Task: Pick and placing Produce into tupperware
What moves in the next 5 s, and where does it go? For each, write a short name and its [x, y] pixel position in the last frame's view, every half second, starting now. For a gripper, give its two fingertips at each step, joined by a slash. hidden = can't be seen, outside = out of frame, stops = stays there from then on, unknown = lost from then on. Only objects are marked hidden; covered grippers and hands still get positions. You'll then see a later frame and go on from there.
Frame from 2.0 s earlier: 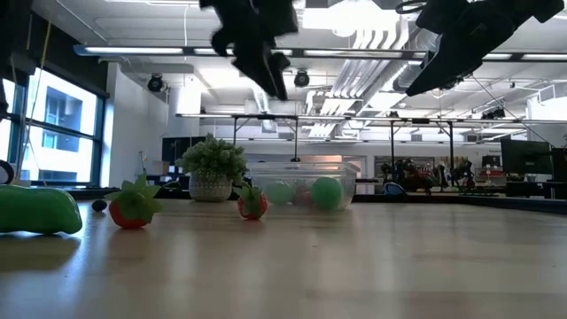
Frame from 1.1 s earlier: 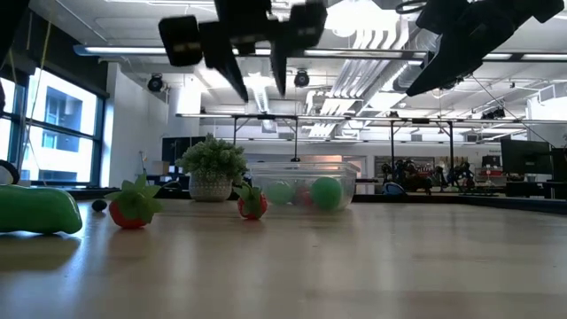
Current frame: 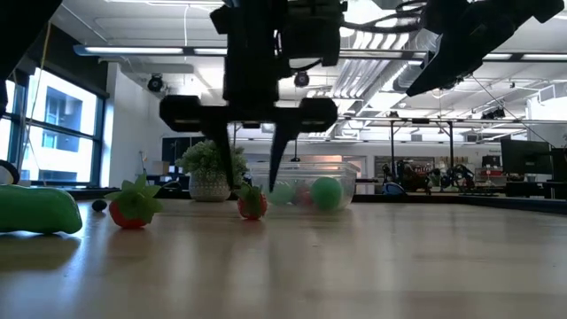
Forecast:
small toy strawberry: [252, 202] [237, 202] [238, 201] [241, 201] [243, 201] [242, 201] [243, 201] [245, 201] [257, 164] [283, 78] [301, 51]
robot's left gripper: [272, 178]/[238, 179] [282, 192]/[248, 193] [260, 194]/[228, 192] [252, 194]/[218, 191] [255, 204]/[224, 201] [255, 204]/[223, 201] [258, 204]/[232, 203] [259, 204]/[233, 203] [256, 192]/[233, 190] [303, 65]/[284, 62] [305, 36]/[296, 35]

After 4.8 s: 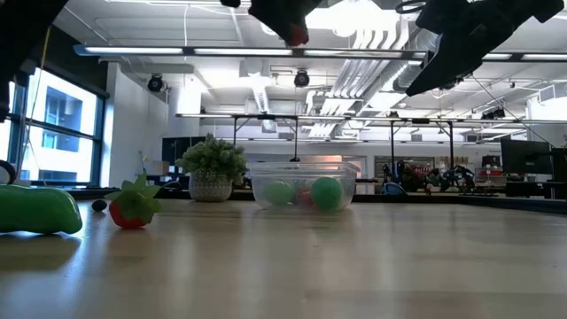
small toy strawberry: [296, 34] [309, 77] [303, 151] [300, 186] [296, 195] stops
robot's left gripper: [303, 33]/[291, 32] [316, 68]/[309, 66] [303, 152]/[295, 150] [307, 172]/[299, 171] [310, 172]/[298, 171] [302, 157]/[289, 153] [269, 118]/[261, 110] [255, 45]/[246, 37] [204, 29]/[193, 22] [105, 81]/[78, 63] [78, 133]/[28, 107]

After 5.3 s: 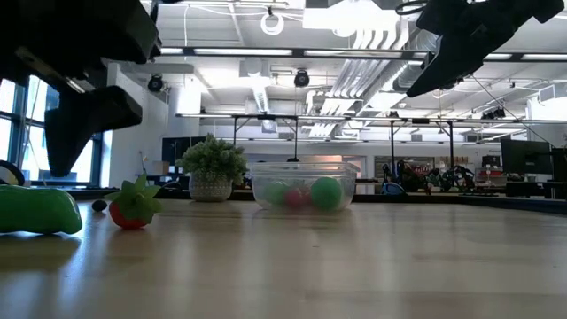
long green toy pepper: [32, 209] [32, 209] [32, 209] [45, 208] [55, 207] [55, 207] [52, 208] [50, 208] [71, 193] [156, 128] [241, 64]
robot's left gripper: [61, 159]/outside [47, 191]/outside [47, 216]/outside [79, 213]/[31, 214] [100, 204]/[61, 216] [112, 205]/[49, 217] [92, 211]/[50, 215] [91, 211]/[60, 214] [93, 205]/[66, 208] [123, 103]/[98, 93] [263, 2]/outside

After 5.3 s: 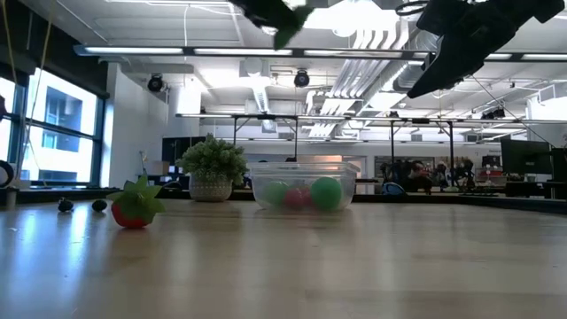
long green toy pepper: [291, 25] [316, 133] [299, 184] stops
robot's left gripper: [294, 15]/[294, 12] [324, 120]/[322, 119] [309, 171]/[306, 172] [312, 171]/[307, 172] [312, 155]/[307, 155] [290, 88]/[277, 78] outside [204, 20]/[184, 6] [142, 120]/[90, 118] [143, 169]/[84, 179] [162, 190]/[103, 205]

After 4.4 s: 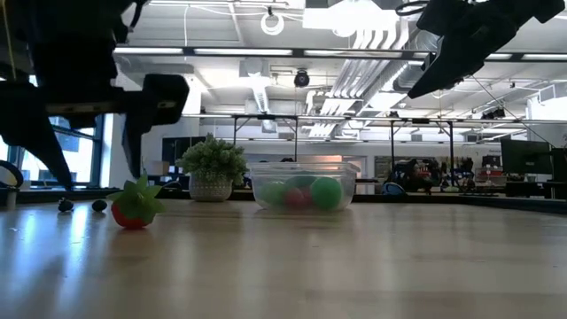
large leafy toy strawberry: [136, 206] [136, 206] [128, 206] [127, 206] [120, 206] [112, 206] [110, 205] [114, 202] [166, 156] [247, 83] [297, 64]
robot's left gripper: [141, 158]/[83, 167] [160, 187]/[101, 201] [167, 190]/[109, 206] [158, 190]/[96, 205] [150, 191]/[84, 203] [160, 195]/[101, 207] [146, 197]/[88, 208] [139, 198]/[96, 206] [178, 171]/[140, 178] [285, 46]/[267, 48] [307, 40]/[302, 42]

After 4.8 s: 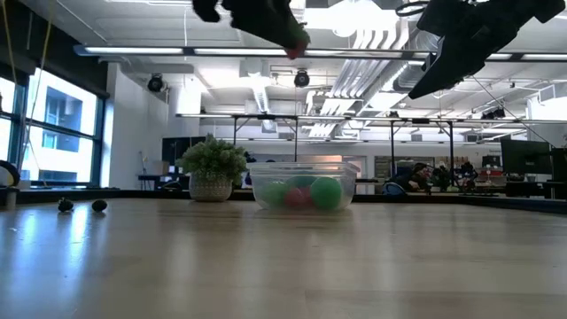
large leafy toy strawberry: [296, 40] [298, 99] [299, 159] [299, 172] [299, 182] [299, 186] stops
robot's left gripper: [305, 34]/[297, 35] [306, 72]/[305, 72] [305, 152]/[302, 153] [303, 163]/[299, 165] [304, 163]/[299, 166] [280, 139]/[273, 134] [243, 67]/[234, 57] [182, 63]/[175, 57] [112, 158]/[97, 154] [107, 175]/[87, 171] [114, 178]/[94, 175]

